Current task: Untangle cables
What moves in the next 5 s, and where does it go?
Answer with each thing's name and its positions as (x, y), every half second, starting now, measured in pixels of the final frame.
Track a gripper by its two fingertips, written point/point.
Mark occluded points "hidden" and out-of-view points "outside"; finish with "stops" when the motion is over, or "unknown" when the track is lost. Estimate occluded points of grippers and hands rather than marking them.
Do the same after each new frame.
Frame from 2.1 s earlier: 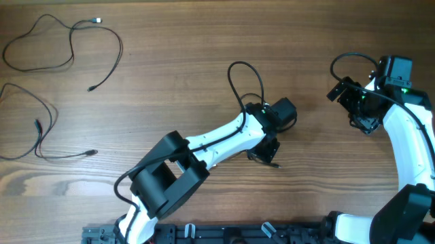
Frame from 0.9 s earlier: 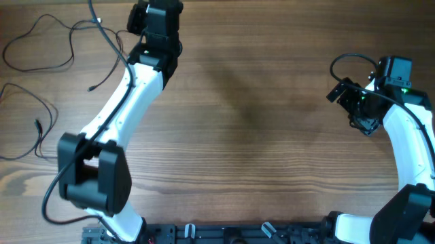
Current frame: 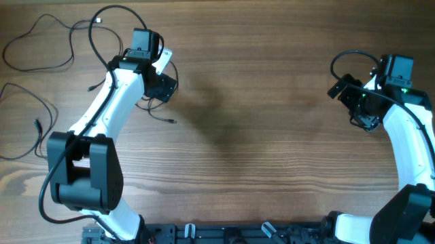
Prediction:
robot's left gripper: (136, 75)/(165, 90) (99, 45)/(144, 47) (47, 91)/(91, 77) (60, 111)/(102, 98) (53, 116)/(98, 102) (30, 189)/(90, 174) (43, 242)/(105, 230) outside/(120, 235) outside/(120, 238) outside/(121, 243) outside/(121, 243)
robot's right gripper: (330, 91)/(353, 114) (331, 91)/(357, 111) outside (382, 17)/(430, 19) (379, 109)/outside (390, 187)/outside outside outside outside outside outside

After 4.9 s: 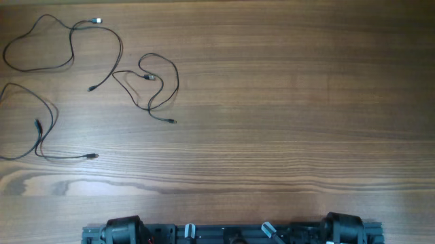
robot's left gripper: outside/(121, 243) outside/(121, 243) outside/(121, 243) outside/(121, 243) outside/(121, 243) outside/(121, 243) outside/(121, 243) outside/(121, 243) (77, 211)/(130, 213) (102, 135)/(142, 137) (113, 129)/(145, 126)
robot's right gripper: outside outside (354, 243)/outside (308, 144)/(358, 120) (308, 126)/(349, 113) (302, 129)/(338, 122) stops

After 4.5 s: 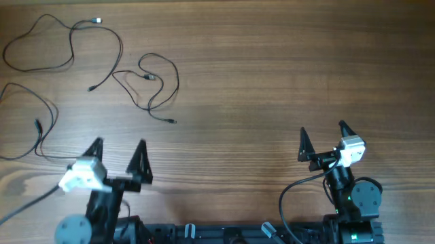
robot's left gripper: (102, 135)/(142, 137) (113, 129)/(145, 126) (112, 131)/(143, 126) (112, 131)/(143, 126) (118, 130)/(148, 127) stops

